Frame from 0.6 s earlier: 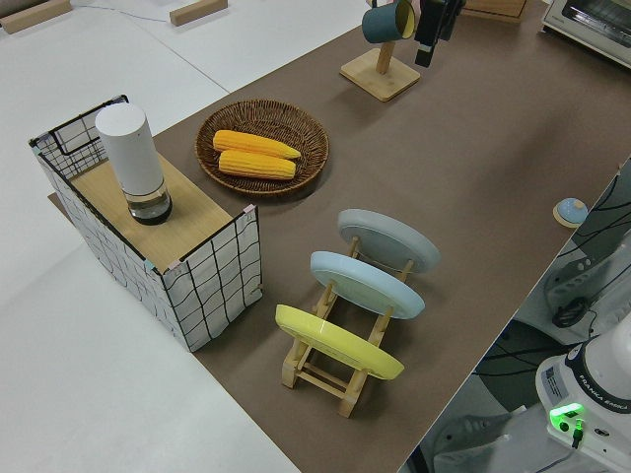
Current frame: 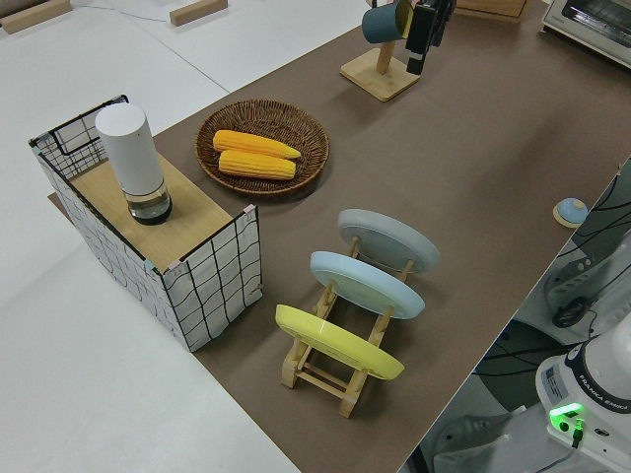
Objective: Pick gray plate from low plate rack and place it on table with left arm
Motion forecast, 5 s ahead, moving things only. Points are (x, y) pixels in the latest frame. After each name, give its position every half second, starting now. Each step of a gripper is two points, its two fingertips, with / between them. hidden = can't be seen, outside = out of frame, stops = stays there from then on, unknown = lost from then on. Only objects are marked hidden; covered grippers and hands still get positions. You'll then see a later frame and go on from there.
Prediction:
gray plate: (388, 241) (388, 241) (388, 241) (388, 241) (388, 241) (388, 237) (387, 231) (386, 224) (397, 211) (415, 196) (433, 180)
black robot gripper: (413, 73)/(435, 45) (408, 90)/(430, 68) (402, 107)/(425, 91) (394, 151)/(418, 136) (386, 194)/(410, 182) (382, 211)/(402, 200) (380, 210)/(394, 201) (378, 209)/(385, 201) (390, 202)/(394, 194) (408, 192)/(412, 185) (425, 183)/(429, 175)

